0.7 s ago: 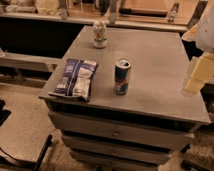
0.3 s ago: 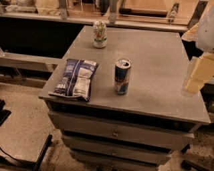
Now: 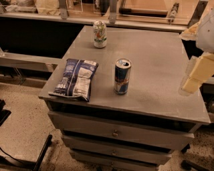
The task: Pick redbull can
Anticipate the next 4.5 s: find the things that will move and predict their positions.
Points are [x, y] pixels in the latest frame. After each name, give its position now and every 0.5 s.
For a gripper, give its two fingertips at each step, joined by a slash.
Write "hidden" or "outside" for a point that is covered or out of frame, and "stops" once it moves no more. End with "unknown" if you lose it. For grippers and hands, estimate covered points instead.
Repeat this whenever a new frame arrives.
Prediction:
blue and silver Red Bull can: [122, 76] [122, 76] [122, 76] [122, 76] [122, 76] [122, 76] [122, 76] [123, 76] [130, 71] [138, 66]
robot gripper: [183, 93]/[180, 36] [166, 89]/[167, 35] [142, 83]/[148, 34] [128, 82]/[135, 39] [121, 84]/[129, 43] [119, 87]/[128, 47] [115, 85]/[124, 52] [115, 78]/[122, 59] [123, 70]/[129, 56] [131, 65]/[138, 51]

